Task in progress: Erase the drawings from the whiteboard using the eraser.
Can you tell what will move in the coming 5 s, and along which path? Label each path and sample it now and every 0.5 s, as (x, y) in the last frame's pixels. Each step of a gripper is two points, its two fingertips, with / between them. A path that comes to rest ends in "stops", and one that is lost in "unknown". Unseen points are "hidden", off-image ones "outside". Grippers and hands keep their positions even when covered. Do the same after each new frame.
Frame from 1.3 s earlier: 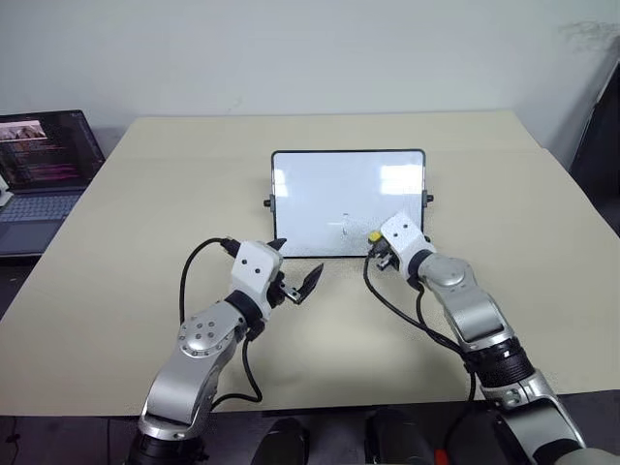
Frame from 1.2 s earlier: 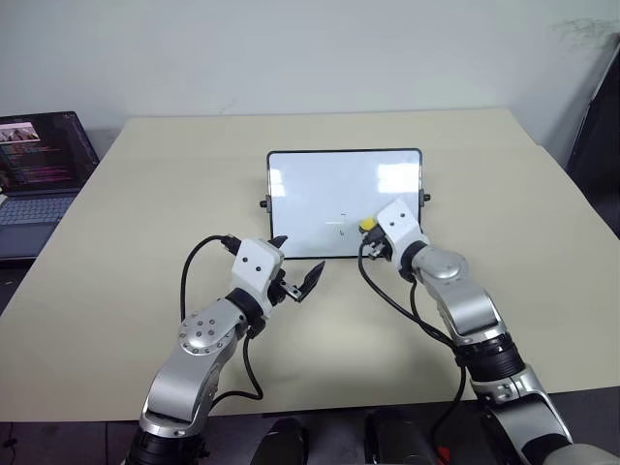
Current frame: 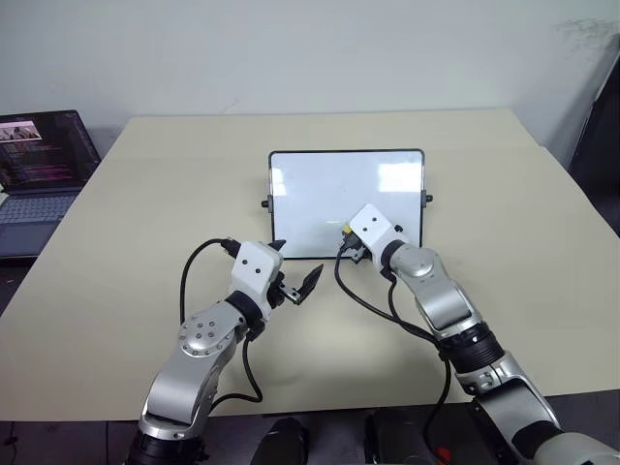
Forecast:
yellow and black eraser: (358, 233) (357, 227) (351, 229) (359, 237) (378, 238) (353, 197) (354, 195) (368, 206) (389, 218) (445, 235) (468, 259)
left gripper: (286, 240)/(324, 264) (287, 240)/(324, 264) (289, 243)/(326, 266) (291, 242)/(327, 266) (292, 241)/(328, 264) (293, 237)/(329, 262) (292, 240)/(328, 264) (292, 240)/(328, 264) (294, 239)/(331, 264) (313, 248)/(345, 279) (336, 269)/(357, 310)
right gripper: (354, 240)/(365, 227) (353, 234)/(364, 220) (346, 235)/(358, 222) (355, 243)/(366, 230) (373, 245)/(385, 232) (348, 203)/(359, 190) (349, 201)/(360, 188) (363, 213)/(375, 200) (383, 224)/(397, 212) (436, 238)/(454, 231) (458, 260)/(479, 256)

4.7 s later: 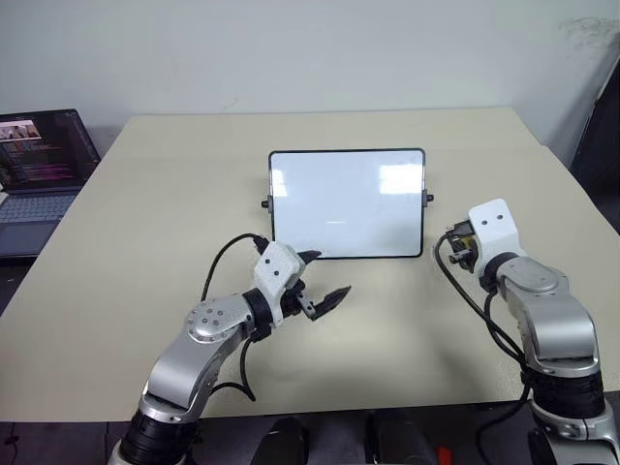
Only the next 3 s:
yellow and black eraser: (471, 242) (467, 270) (466, 278) stops
left gripper: (322, 253)/(352, 286) (346, 280)/(361, 325) (344, 282)/(357, 327) (344, 280)/(358, 325) (345, 275)/(360, 321) (278, 262)/(310, 290) (217, 295)/(261, 307)
right gripper: (460, 244)/(480, 238) (456, 271)/(478, 267) (455, 278)/(477, 275) (446, 279)/(488, 276) (442, 269)/(501, 267) (466, 269)/(525, 269) (475, 294)/(529, 293)

